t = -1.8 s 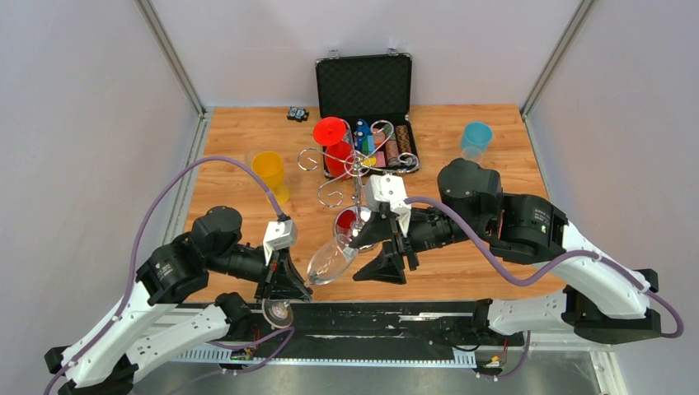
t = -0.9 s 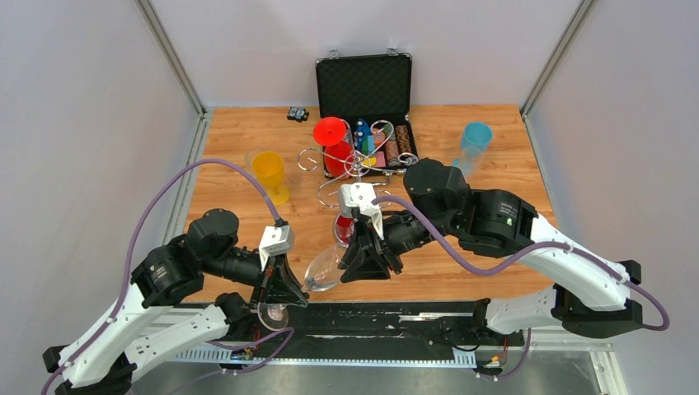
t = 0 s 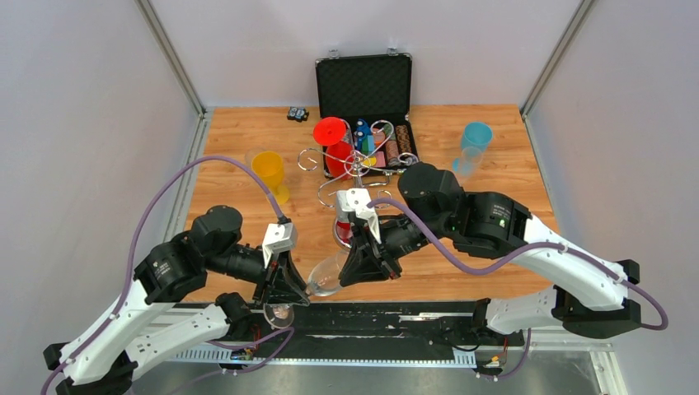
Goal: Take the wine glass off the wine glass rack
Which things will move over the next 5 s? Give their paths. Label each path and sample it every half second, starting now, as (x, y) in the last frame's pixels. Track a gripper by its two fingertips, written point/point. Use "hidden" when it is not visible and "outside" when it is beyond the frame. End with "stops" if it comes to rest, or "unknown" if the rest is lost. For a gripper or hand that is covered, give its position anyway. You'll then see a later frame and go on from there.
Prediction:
clear wine glass: (316, 284) (328, 288) (358, 274) (411, 230) (447, 204) (463, 197) stops
robot's left gripper: (311, 294)/(310, 301) (314, 282)/(313, 301) (313, 268)/(315, 287) (306, 254)/(311, 273) (304, 249)/(311, 268) (298, 248)/(306, 267) (294, 249)/(302, 267) (293, 248)/(302, 267) (290, 243)/(302, 266) (291, 239)/(306, 262) (289, 233)/(307, 255)
robot's right gripper: (341, 280)/(340, 278) (345, 284)/(344, 282) (365, 270)/(365, 268) (410, 216)/(411, 216) (447, 188)/(449, 188) (460, 184)/(461, 184) (464, 183)/(466, 183) (465, 181)/(471, 182) (463, 155)/(479, 155) (443, 150)/(458, 146) (414, 166)/(426, 154)

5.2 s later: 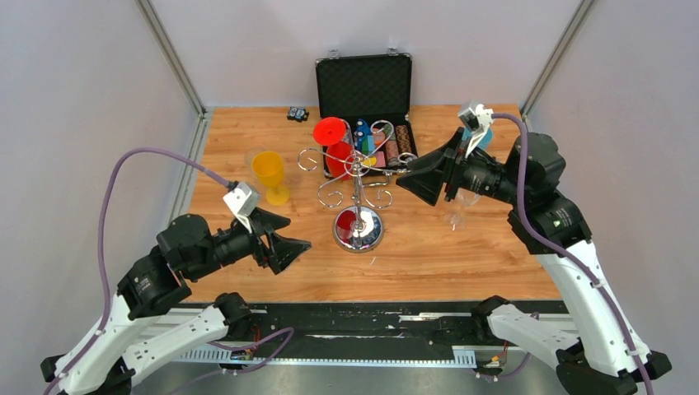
red wine glass: (335, 147) (335, 147) (335, 147) (335, 147) (335, 147) (335, 147) (332, 146) (331, 144) (333, 141) (332, 138) (329, 131)
robot's left gripper: (292, 221)/(311, 242) (307, 172)/(329, 194) (300, 125)/(328, 133) (290, 122)/(311, 119) (305, 133)/(317, 125) (315, 136)/(321, 128) (318, 131)/(320, 128) (321, 132)/(322, 130) (326, 134)/(327, 134) (326, 132)/(326, 132) (323, 123)/(323, 123)
robot's right gripper: (398, 178)/(408, 163) (384, 189)/(394, 172) (397, 198)/(407, 176) (402, 204)/(412, 180) stops

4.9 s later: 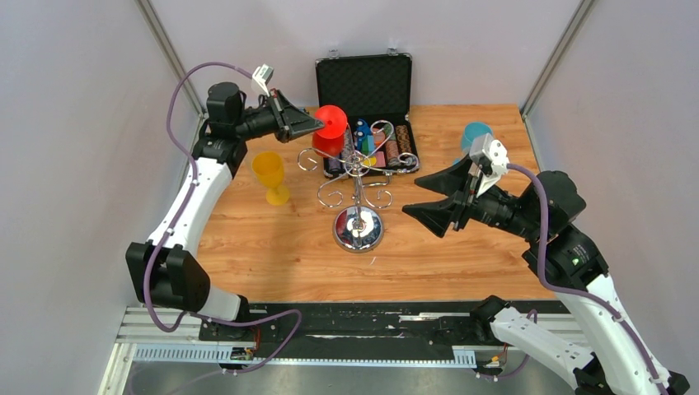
red wine glass: (329, 131) (332, 128) (342, 126) (341, 133) (339, 140) (329, 146) (317, 130) (307, 110) (313, 125) (319, 140) (317, 147)
robot's left gripper: (323, 124)/(323, 124) (323, 117)/(323, 117) (335, 116)/(335, 116) (335, 126)/(335, 126) (332, 136)/(332, 136) (323, 144)/(323, 144) (306, 129)/(306, 129) (300, 111)/(300, 111) (309, 130)/(309, 130) (324, 178)/(324, 178) (324, 189)/(324, 189)
robot's right gripper: (403, 205)/(414, 181) (404, 205)/(415, 181) (404, 206)/(415, 182) (403, 206)/(414, 182) (401, 205)/(412, 181) (399, 200)/(409, 178) (395, 197)/(408, 172) (396, 195)/(412, 163) (391, 185)/(404, 158) (370, 191)/(379, 168) (341, 187)/(356, 170)

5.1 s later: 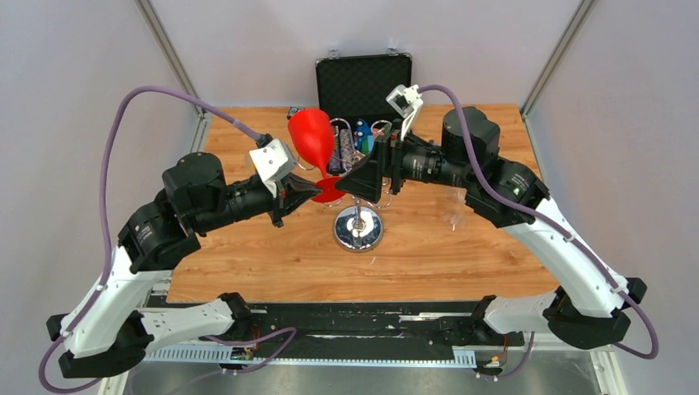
red wine glass: (317, 150) (306, 144) (302, 140) (290, 139) (297, 149) (340, 160) (359, 189) (346, 223) (335, 232) (329, 234) (326, 235)
robot's left gripper: (321, 188)/(321, 188) (312, 187)/(312, 187) (310, 187)/(310, 187) (308, 189)/(308, 189) (294, 179)/(310, 212) (290, 179)/(310, 220) (295, 182)/(314, 218) (292, 188)/(311, 213) (284, 203)/(306, 223) (291, 214)/(309, 230) (299, 222)/(307, 230)
robot's right gripper: (337, 182)/(353, 167) (316, 168)/(334, 159) (296, 166)/(310, 160) (295, 167)/(296, 167) (305, 178)/(306, 177) (350, 187)/(352, 186) (373, 211)/(374, 208) (362, 237)/(363, 234) (353, 234)/(353, 231) (346, 237)/(346, 234) (343, 237)/(343, 234)

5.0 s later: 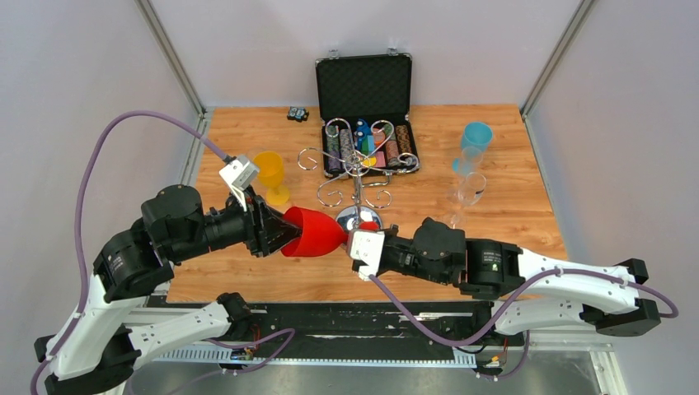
red wine glass: (325, 235) (328, 237) (335, 236) (322, 226) (296, 216) (274, 210) (265, 210) stops
robot's left gripper: (299, 223)/(307, 230) (305, 224)/(305, 224) (314, 223)/(314, 223) (301, 217)/(301, 217) (274, 210)/(274, 210) (252, 204)/(252, 204) (247, 203)/(247, 203) (244, 202)/(250, 202) (230, 198)/(253, 196) (221, 190)/(256, 187) (247, 196)/(278, 200)
robot's right gripper: (343, 237)/(343, 234) (346, 238)/(347, 235) (352, 247)/(357, 227) (369, 248)/(379, 222) (377, 243)/(390, 218) (377, 242)/(394, 217) (380, 243)/(398, 218) (386, 242)/(405, 216) (384, 242)/(406, 214) (392, 239)/(422, 208) (408, 244)/(439, 223)

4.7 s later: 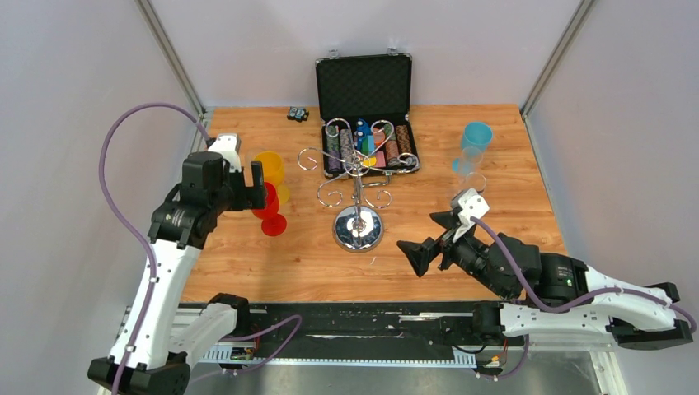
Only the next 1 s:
robot's left gripper: (230, 191)/(265, 191) (257, 198)/(286, 206) (276, 203)/(300, 214)
robot's right gripper: (398, 242)/(430, 216) (408, 246)/(440, 228) (399, 250)/(432, 235)

